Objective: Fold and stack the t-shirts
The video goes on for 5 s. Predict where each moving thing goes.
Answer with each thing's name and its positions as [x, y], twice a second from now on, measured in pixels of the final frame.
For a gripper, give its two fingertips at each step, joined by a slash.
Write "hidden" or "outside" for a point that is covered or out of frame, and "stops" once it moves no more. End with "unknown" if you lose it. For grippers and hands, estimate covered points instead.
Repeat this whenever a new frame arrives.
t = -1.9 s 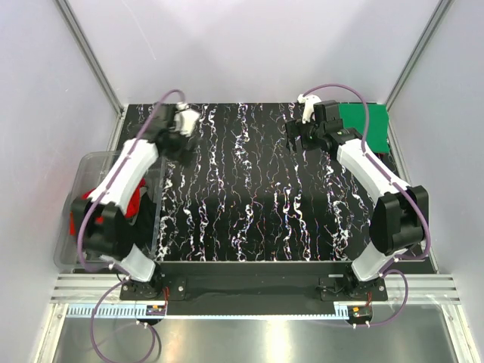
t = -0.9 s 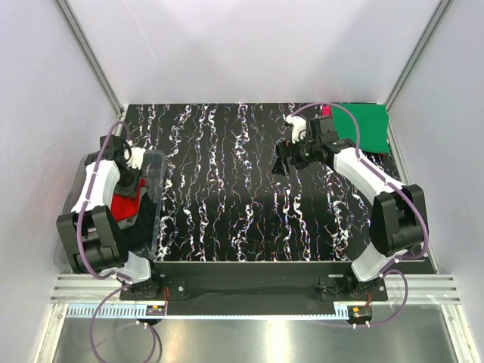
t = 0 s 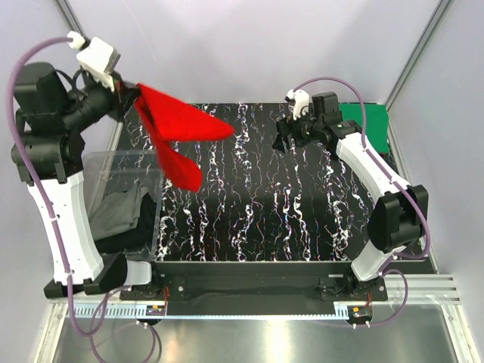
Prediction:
red t-shirt: [175, 132] [226, 168] [259, 180] [211, 206] [206, 212] [206, 212] [206, 212] [212, 196] [246, 170] [254, 196] [246, 217]
left gripper: [136, 88]/[139, 91] [210, 126]/[214, 126] [255, 139]/[259, 138] [208, 201]/[216, 201] [209, 181]/[219, 183] [208, 169]/[218, 173] [209, 173]/[216, 175] [217, 162]/[221, 163] [234, 149]/[238, 148] [220, 184]/[228, 186] [206, 203]/[217, 208]
right gripper: [274, 147]/[285, 152] [287, 157]/[298, 166] [296, 168]/[308, 180] [293, 180]/[304, 190] [276, 170]/[287, 173] [274, 169]/[286, 171] [274, 168]/[286, 171] [276, 165]/[288, 168] [289, 152]/[299, 155] [296, 146]/[306, 150] [282, 181]/[294, 184]

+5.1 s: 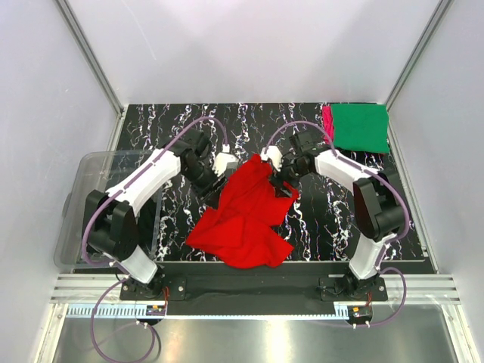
red t-shirt: [246, 217] [246, 217] [246, 217] [246, 217] [246, 217] [246, 217] [246, 217] [246, 217] [250, 206] [258, 181] [265, 163]
left gripper: [206, 203]/[217, 208] [203, 214]/[215, 221] [212, 212]/[223, 219] [225, 218]/[235, 228] [226, 216]/[234, 224] [226, 215]/[232, 221] [225, 215]/[230, 220] [225, 215]/[229, 218] [223, 192]/[226, 194] [214, 165]/[218, 166] [202, 165]/[206, 163]
right gripper: [277, 194]/[290, 196] [262, 179]/[273, 179] [260, 167]/[270, 165] [266, 134]/[278, 137] [264, 146]/[275, 147] [260, 159]/[270, 158] [259, 165]/[268, 164] [260, 162]/[268, 165] [265, 146]/[270, 148] [279, 118]/[283, 121] [299, 112]/[303, 115]

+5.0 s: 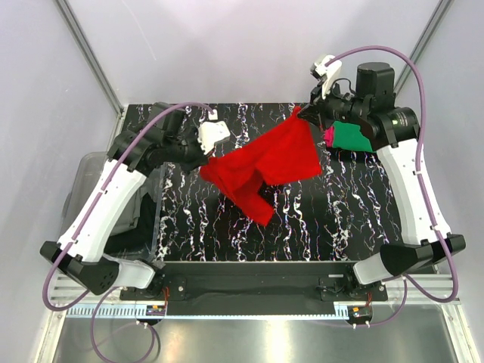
red t-shirt: [265, 162] [267, 184] [267, 185] [268, 184] [268, 183] [270, 181] [273, 178] stops
left gripper: [203, 163]/[206, 162] [192, 184]/[196, 184] [193, 169]/[201, 173] [210, 191]/[219, 195] [213, 205]/[220, 210] [209, 204]/[215, 209] [204, 199]/[210, 203] [201, 197]/[207, 202] [198, 196]/[205, 201] [199, 196]/[206, 201] [200, 192]/[203, 194]
right gripper: [298, 113]/[301, 116] [322, 105]/[326, 108] [316, 110]/[320, 113] [314, 104]/[318, 107] [314, 102]/[318, 105] [315, 101]/[319, 104] [318, 99]/[322, 102] stops

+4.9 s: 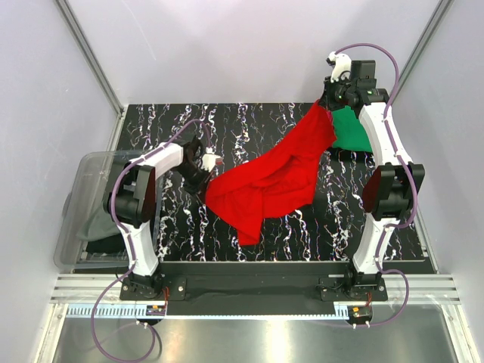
red t-shirt: [273, 178] [265, 165] [278, 160] [273, 184] [269, 177] [267, 160] [270, 176] [272, 187] stops
left gripper: [202, 197]/[206, 200] [184, 156]/[188, 155] [176, 160]/[180, 160] [178, 172]/[182, 172] [182, 161]/[185, 160] [179, 138]/[183, 137] [182, 163]/[186, 162] [184, 181]/[188, 180] stops
right gripper: [318, 101]/[321, 104] [330, 89]/[333, 92] [345, 109]/[348, 112] [323, 124]/[327, 127] [321, 116]/[325, 119] [326, 99]/[330, 102] [325, 139]/[332, 142] [328, 176]/[337, 180] [337, 199]/[346, 207] [334, 206]/[343, 211] [333, 205]/[341, 210]

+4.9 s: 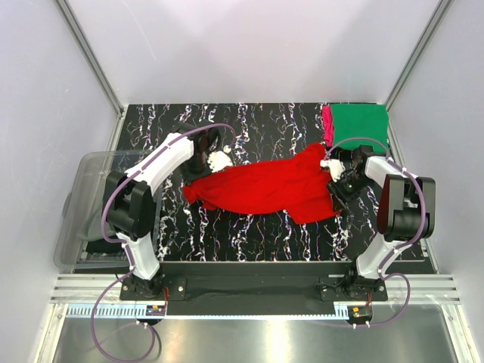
red t-shirt: [272, 187] [272, 187] [272, 187] [272, 168] [272, 144] [288, 144] [281, 185] [268, 210] [262, 194] [262, 180] [262, 182]
left gripper: [185, 182]/[190, 181] [185, 182]/[190, 181] [185, 180]/[190, 179] [182, 155]/[186, 154] [178, 123]/[182, 122] [149, 133]/[153, 131] [157, 148]/[160, 146] [171, 153]/[175, 153] [182, 144]/[186, 144] [180, 136]/[184, 136] [183, 138]/[186, 137]
right gripper: [333, 206]/[342, 210] [334, 204]/[340, 210] [332, 209]/[336, 211] [345, 151]/[349, 154] [362, 76]/[365, 79] [422, 71]/[425, 75] [387, 86]/[390, 90] [338, 101]/[341, 104] [315, 102]/[318, 105] [312, 91]/[315, 94] [312, 98]/[315, 101]

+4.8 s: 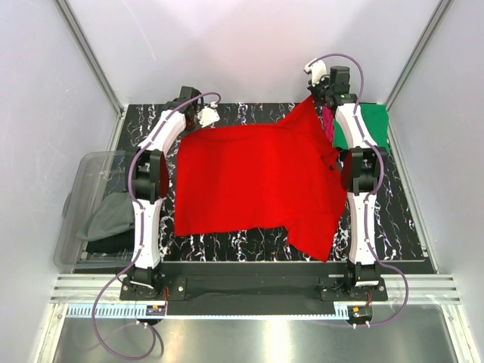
red t-shirt: [262, 181] [262, 183] [262, 186] [262, 190] [262, 193] [262, 194] [262, 194] [262, 194] [261, 194] [258, 191] [256, 186]
left gripper: [182, 135]/[186, 135] [183, 142]/[187, 142] [184, 149]/[187, 148] [182, 148]/[186, 148] [176, 165]/[180, 165] [176, 169]/[181, 169] [175, 159]/[184, 158] [184, 175]/[191, 169] [181, 174]/[186, 171] [178, 170]/[181, 168] [174, 163]/[177, 161]
right gripper: [311, 94]/[314, 97] [315, 107]/[318, 110] [318, 120]/[322, 123] [321, 128]/[325, 131] [322, 141]/[326, 144] [320, 155]/[325, 159] [317, 156]/[326, 162] [309, 157]/[318, 159] [308, 155]/[315, 157] stops

